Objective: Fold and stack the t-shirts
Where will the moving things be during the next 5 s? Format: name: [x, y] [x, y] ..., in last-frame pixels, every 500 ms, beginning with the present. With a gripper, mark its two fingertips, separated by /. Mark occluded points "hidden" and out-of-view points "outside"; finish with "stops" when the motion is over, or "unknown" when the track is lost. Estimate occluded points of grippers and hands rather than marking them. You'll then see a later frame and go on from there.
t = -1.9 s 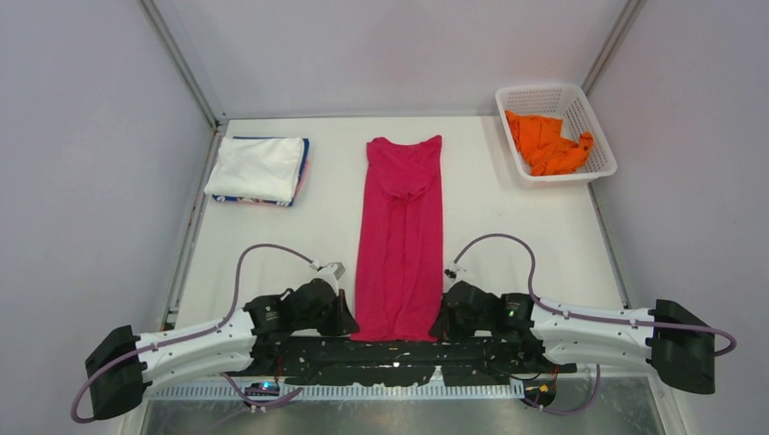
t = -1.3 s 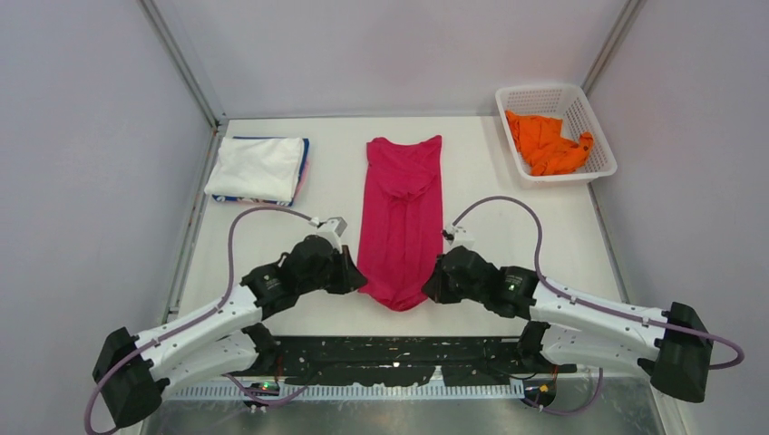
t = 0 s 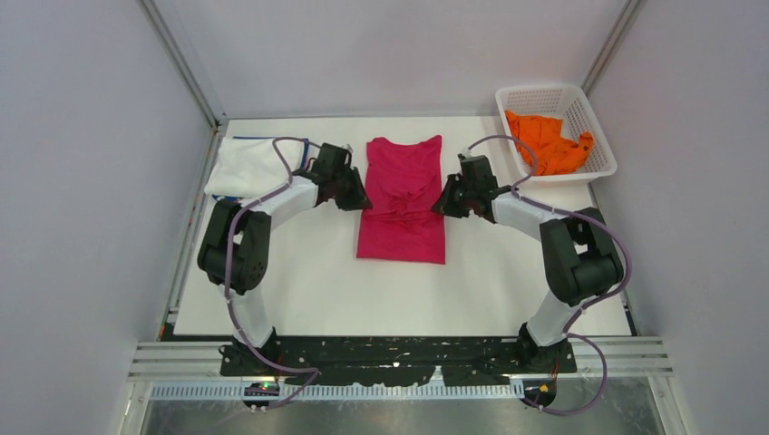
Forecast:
magenta t-shirt: [402, 202] [402, 202] [402, 202] [402, 202] [402, 202] [402, 202] [402, 202] [402, 201] [400, 215] [401, 247] [404, 231]
robot's left gripper: [368, 206]/[371, 205] [349, 185]/[375, 172] [326, 242]/[353, 231] [317, 244]/[344, 233] [316, 245]/[345, 235] [335, 258]/[359, 249] [353, 258]/[368, 253] [362, 253]/[363, 253] [357, 268]/[358, 268] [350, 293]/[351, 293] [353, 244]/[354, 243]
robot's right gripper: [434, 209]/[437, 210] [429, 180]/[454, 191] [376, 238]/[401, 232] [361, 216]/[388, 213] [380, 176]/[408, 176] [448, 215]/[477, 223] [436, 253]/[459, 259] [428, 259]/[441, 262] [429, 275]/[430, 275] [433, 302]/[434, 301] [448, 250]/[450, 250]

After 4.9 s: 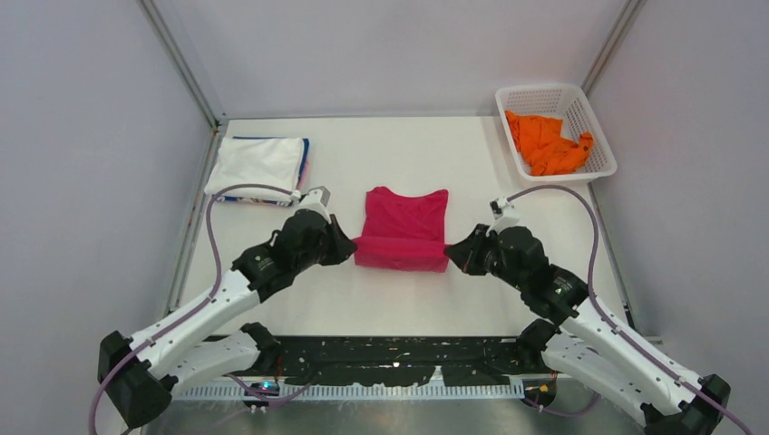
magenta t-shirt: [404, 231] [406, 229] [405, 222] [402, 216] stops
robot's left gripper: [353, 245]/[354, 245] [361, 206]/[362, 206] [365, 188]/[366, 188] [365, 184]/[365, 184] [352, 180]/[379, 168] [373, 181]/[396, 166] [369, 191]/[392, 173] [357, 163]/[383, 147] [345, 192]/[375, 183] [359, 218]/[384, 213] [384, 218]/[385, 218]
robot's right gripper: [448, 251]/[449, 251] [456, 218]/[458, 219] [452, 198]/[454, 199] [446, 194]/[447, 194] [437, 173]/[462, 184] [417, 177]/[438, 186] [419, 178]/[438, 190] [436, 147]/[459, 154] [467, 210]/[496, 215] [481, 218]/[513, 222] [478, 224]/[510, 227]

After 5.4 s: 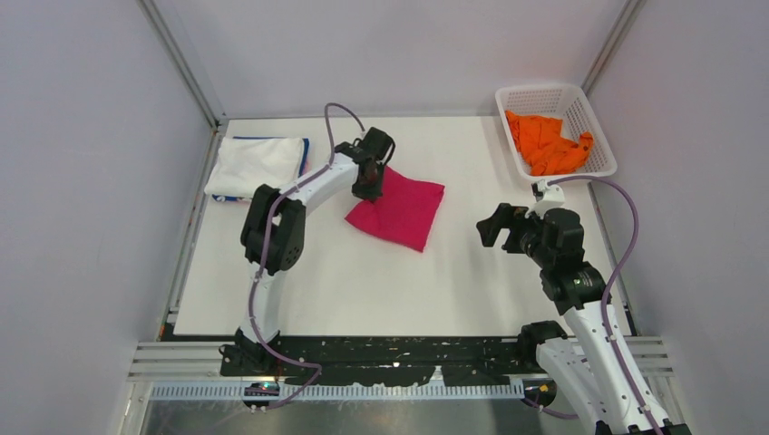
magenta t-shirt: [396, 208] [338, 185] [303, 162] [294, 149] [277, 153] [264, 161] [262, 166] stops
robot's left gripper: [370, 199]/[371, 199] [314, 165]/[315, 166] [283, 144]/[284, 145] [275, 124]/[276, 125] [255, 136]/[256, 136] [232, 152]/[233, 152] [228, 154]/[253, 147] [218, 122]/[255, 115] [238, 172]/[266, 159] [235, 168]/[262, 151] [281, 210]/[312, 198]
robot's right gripper: [478, 224]/[510, 226] [481, 223]/[513, 226] [481, 223]/[513, 226] [481, 223]/[513, 226] [482, 222]/[515, 226] [484, 223]/[518, 227] [487, 222]/[520, 227] [488, 221]/[522, 227] stops

